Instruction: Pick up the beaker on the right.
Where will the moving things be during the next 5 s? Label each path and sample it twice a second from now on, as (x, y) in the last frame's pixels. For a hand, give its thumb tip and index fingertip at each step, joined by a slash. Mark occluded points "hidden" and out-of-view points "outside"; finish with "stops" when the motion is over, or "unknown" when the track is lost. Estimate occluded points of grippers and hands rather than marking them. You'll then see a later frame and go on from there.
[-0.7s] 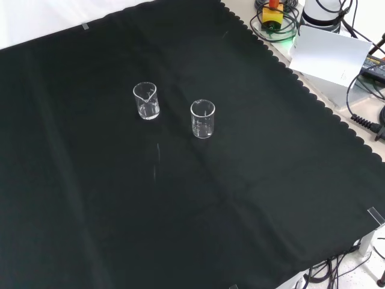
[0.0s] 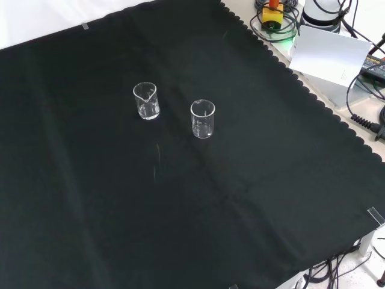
white and black robot hand: outside outside outside (168, 29)/(123, 19) (160, 33)/(116, 23) (151, 50)/(108, 43) (152, 64)/(110, 60) (156, 76)/(114, 75) (162, 82)/(120, 83) (163, 86)/(121, 87) (162, 90)/(122, 92)

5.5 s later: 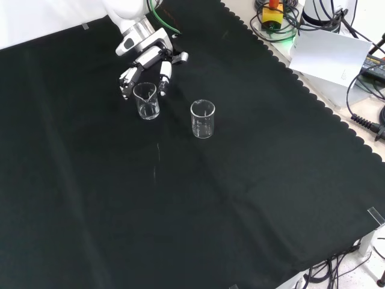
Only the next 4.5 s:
clear glass beaker: (146, 101) (146, 101) (146, 101) (147, 102) (147, 102) (147, 103) (146, 103) (147, 105) (148, 100) (142, 85)
white and black robot hand: (162, 94)/(126, 98) (162, 96)/(123, 99) (162, 97)/(125, 102) (163, 99)/(125, 104) (163, 100)/(126, 106) (162, 101)/(126, 107) (162, 102)/(126, 109) (163, 105)/(131, 113) (163, 102)/(136, 107) (157, 89)/(130, 91)

